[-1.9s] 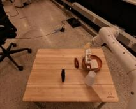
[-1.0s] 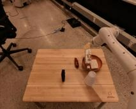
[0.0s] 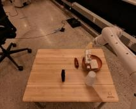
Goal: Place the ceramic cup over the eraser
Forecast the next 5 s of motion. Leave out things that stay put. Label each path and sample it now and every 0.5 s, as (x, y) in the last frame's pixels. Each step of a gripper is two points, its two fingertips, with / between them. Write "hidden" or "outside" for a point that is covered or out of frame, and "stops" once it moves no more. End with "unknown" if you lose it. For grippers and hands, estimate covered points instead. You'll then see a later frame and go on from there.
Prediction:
robot's right gripper: (93, 47)/(85, 49) (96, 47)/(87, 49) (97, 48)/(88, 51) (99, 50)/(90, 53) (99, 51)/(89, 54) (99, 52)/(89, 55) (99, 52)/(89, 56) (96, 52)/(90, 55) (98, 51)/(88, 55) (97, 52)/(89, 55) (98, 50)/(87, 55)

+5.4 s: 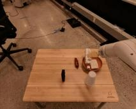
robot's right gripper: (99, 50)/(88, 55) (98, 51)/(87, 56) (97, 52)/(85, 58) (94, 52)/(83, 59) (92, 53)/(81, 61) (94, 57)/(84, 64) (98, 61)/(88, 68) (99, 66)/(89, 73) (99, 69)/(89, 77) (96, 71)/(88, 79) (93, 72)/(86, 81)

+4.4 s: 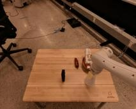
white ceramic cup: (91, 79) (89, 78) (88, 77) (87, 77) (85, 76) (84, 75) (83, 74) (81, 74) (77, 73) (73, 73) (69, 72)
robot's right gripper: (97, 71)/(88, 79) (94, 72)/(86, 81) (93, 73)/(86, 82) (92, 75)/(87, 81) (90, 76)/(87, 79) (87, 75)/(87, 76) (85, 71)/(84, 72) (78, 67)/(78, 69) (73, 66)/(73, 67) (70, 67)/(69, 68) (67, 68)/(67, 69)

